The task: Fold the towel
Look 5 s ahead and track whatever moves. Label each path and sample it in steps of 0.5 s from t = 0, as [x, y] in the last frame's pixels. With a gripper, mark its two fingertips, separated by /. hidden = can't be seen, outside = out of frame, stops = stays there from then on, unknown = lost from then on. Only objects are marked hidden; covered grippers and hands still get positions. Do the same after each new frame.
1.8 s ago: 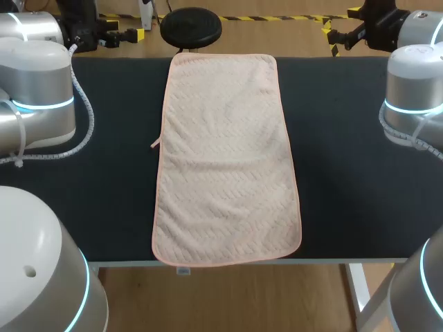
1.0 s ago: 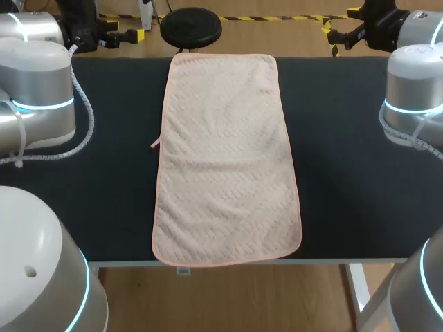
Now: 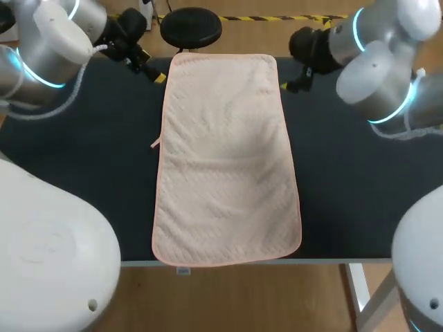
pink towel: [226, 163] [226, 163] [226, 163] [226, 163] [226, 163] [226, 163] [226, 163] [226, 163] [226, 163] [225, 158] [225, 142]
robot's left gripper: [151, 58]/[165, 76] [163, 77]/[165, 97] [173, 92]/[170, 109] [179, 99]/[178, 116] [181, 109]/[179, 130] [181, 115]/[179, 136] [180, 118]/[178, 140] [180, 118]/[179, 140] [180, 124]/[179, 132] [180, 123]/[180, 123] [177, 85]/[177, 86]
robot's right gripper: [283, 85]/[291, 57] [278, 111]/[281, 88] [278, 125]/[276, 102] [276, 127]/[274, 105] [274, 126]/[273, 104] [275, 129]/[273, 107] [275, 134]/[273, 112] [275, 137]/[273, 115] [273, 131]/[272, 123] [275, 122]/[274, 122] [276, 84]/[276, 84]

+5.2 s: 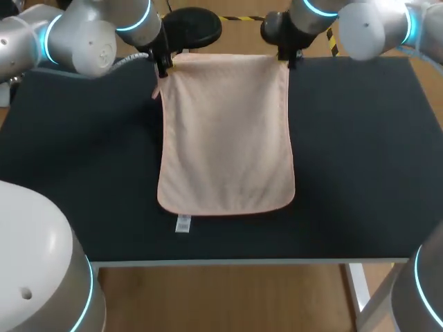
pink towel: [226, 133] [225, 88] [226, 61] [228, 61] [229, 61] [230, 84] [229, 103] [230, 102] [230, 105] stops
robot's left gripper: [173, 67]/[173, 67] [165, 9]/[165, 9] outside outside [168, 13]/[168, 14] [173, 67]/[173, 67] [178, 82]/[178, 83] [185, 74]/[185, 74] [185, 74]/[187, 78] [176, 60]/[179, 75] [163, 60]/[158, 77]
robot's right gripper: [277, 63]/[277, 63] [281, 13]/[281, 12] outside outside [291, 10]/[291, 10] [291, 61]/[291, 60] [285, 84]/[285, 83] [282, 76]/[282, 76] [274, 76]/[279, 66] [274, 88]/[286, 65] [269, 90]/[283, 68]

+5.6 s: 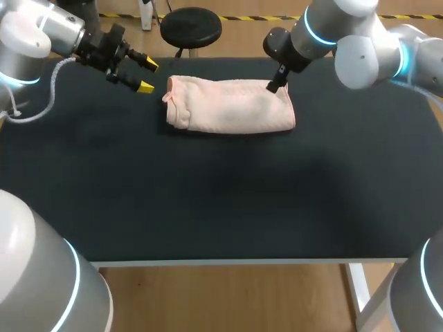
robot's right gripper: [268, 91]/[280, 69] [270, 91]/[281, 68] [264, 87]/[280, 67] [272, 84]/[295, 77] [279, 93]/[299, 100] [282, 93]/[296, 109] [280, 94]/[292, 110] [276, 95]/[288, 111] [273, 95]/[285, 110] [269, 96]/[281, 109] [259, 94]/[262, 97]

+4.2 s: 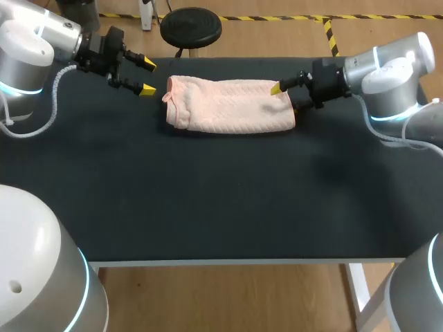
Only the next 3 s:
pink towel: [230, 106] [228, 105] [218, 102] [203, 100] [196, 101] stops
robot's right gripper: [270, 95]/[283, 110] [268, 97]/[276, 106] [245, 88]/[246, 88] [198, 78]/[199, 79] [164, 81]/[178, 84] [167, 76]/[195, 78] [191, 91]/[205, 91]

